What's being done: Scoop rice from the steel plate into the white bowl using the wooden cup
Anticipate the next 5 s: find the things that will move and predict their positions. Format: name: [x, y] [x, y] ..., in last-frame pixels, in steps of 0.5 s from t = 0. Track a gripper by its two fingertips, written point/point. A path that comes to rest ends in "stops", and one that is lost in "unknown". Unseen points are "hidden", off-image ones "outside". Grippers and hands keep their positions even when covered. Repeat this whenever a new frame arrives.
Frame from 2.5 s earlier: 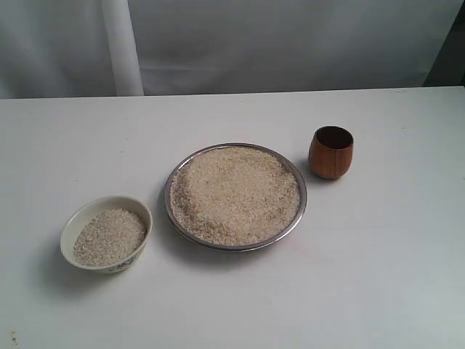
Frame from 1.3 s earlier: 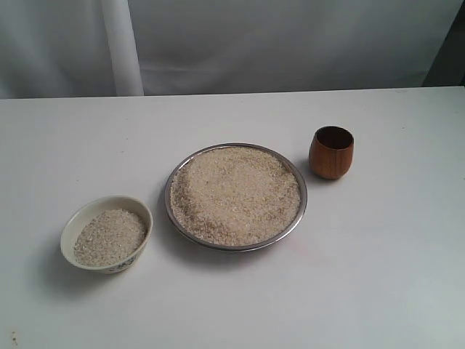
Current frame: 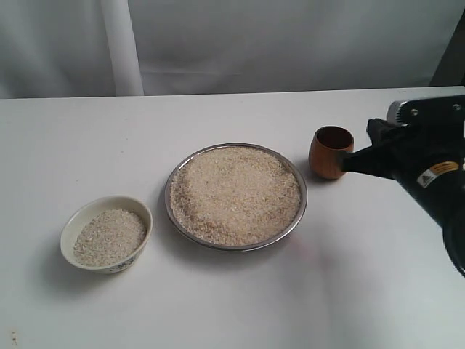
wooden cup: [331, 153] [331, 153] [331, 153] [331, 153] [331, 153] [330, 153] [331, 152] [334, 151] [338, 137] [314, 123] [285, 118]
robot's right gripper: [372, 125]/[372, 125] [354, 171]/[354, 171] [343, 170]/[360, 166] [321, 173]/[380, 160] [316, 161]/[374, 149] [308, 149]/[363, 140] [306, 148]/[359, 141] [307, 144]/[353, 138] [315, 147]/[355, 135] [280, 134]/[303, 91] [279, 132]/[268, 83]

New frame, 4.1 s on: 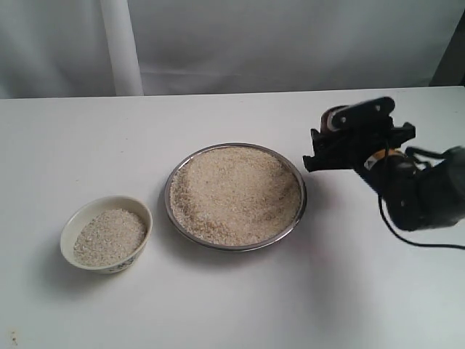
wooden cup: [339, 133] [308, 121] [281, 125] [267, 159] [261, 172] [252, 177] [246, 181] [241, 182] [228, 183] [226, 183] [218, 178]
steel plate of rice: [235, 197] [235, 197] [235, 197] [235, 197] [235, 197] [235, 197] [234, 198] [230, 201] [226, 202] stops
robot's right gripper: [315, 135]/[356, 120] [276, 145]/[290, 96] [279, 129]/[264, 83] [289, 153]/[263, 120] [285, 172]/[259, 140] [274, 184]/[250, 150] [257, 198]/[242, 159] [243, 208]/[234, 166] [219, 209]/[226, 166] [213, 207]/[230, 168] [203, 201]/[226, 166]

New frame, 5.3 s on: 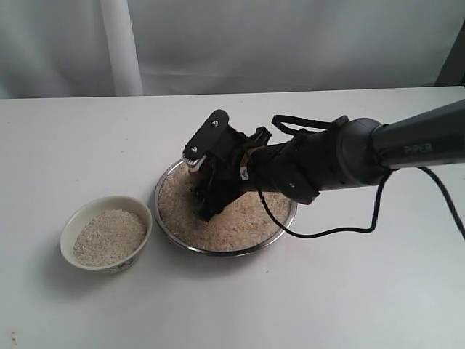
wooden cup: [214, 174] [201, 162] [187, 149] [158, 167] [138, 176] [129, 172] [122, 169] [113, 160] [114, 148] [149, 113] [203, 91]
robot's right gripper: [199, 190]/[224, 156] [186, 168]/[216, 132] [156, 158]/[178, 111] [124, 173]/[122, 120] [135, 189]/[113, 143] [138, 189]/[104, 151] [135, 184]/[97, 147] [125, 173]/[80, 141] [127, 158]/[77, 128] [125, 156]/[132, 104] [214, 93]/[232, 40]

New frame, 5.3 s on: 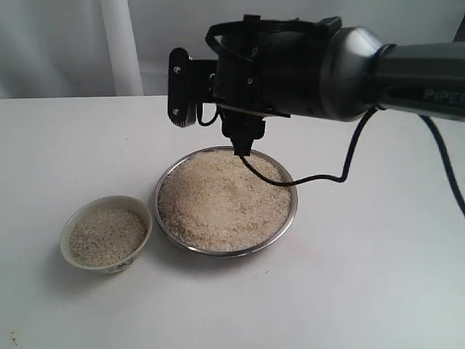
wooden cup: [243, 95] [254, 142] [256, 153] [257, 159] [242, 170] [233, 175] [227, 177] [226, 181] [220, 169] [201, 169] [153, 161]
robot's right gripper: [245, 117]/[247, 66] [262, 147]/[247, 106] [269, 165]/[251, 128] [269, 172]/[251, 136] [247, 184]/[234, 145] [231, 194]/[227, 152] [222, 197]/[231, 156] [219, 198]/[235, 158] [208, 185]/[231, 147] [190, 177]/[213, 136] [118, 154]/[127, 100]

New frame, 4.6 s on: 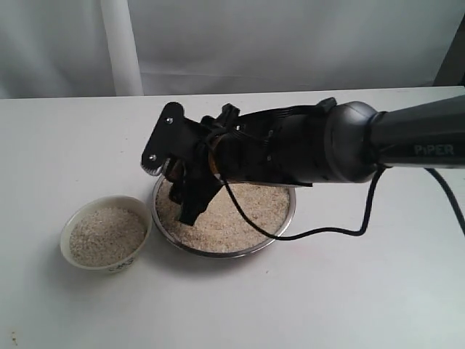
wooden cup: [196, 170] [142, 159] [129, 167] [126, 169] [121, 165] [116, 160] [116, 155] [130, 154] [200, 136] [248, 137] [253, 154]
robot's right gripper: [178, 187]/[196, 142] [116, 160]/[118, 105] [134, 188]/[112, 141] [131, 187]/[97, 146] [134, 179]/[94, 143] [127, 173]/[81, 142] [129, 163]/[76, 139] [131, 172]/[114, 121] [206, 97]/[209, 41] [262, 155]/[247, 115] [264, 166]/[248, 129]

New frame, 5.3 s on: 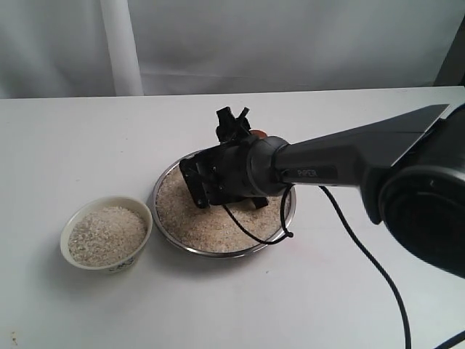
wooden cup: [250, 157] [237, 167] [227, 174] [221, 177] [217, 182] [214, 185] [212, 188] [195, 162] [180, 157] [151, 158] [132, 175]
robot's right gripper: [257, 168]/[241, 131] [241, 183]/[227, 144] [228, 195]/[220, 154] [217, 200]/[215, 157] [212, 202]/[219, 160] [205, 201]/[224, 162] [199, 201]/[225, 166] [176, 172]/[205, 134] [167, 180]/[186, 134] [132, 174]/[121, 121] [140, 191]/[108, 150]

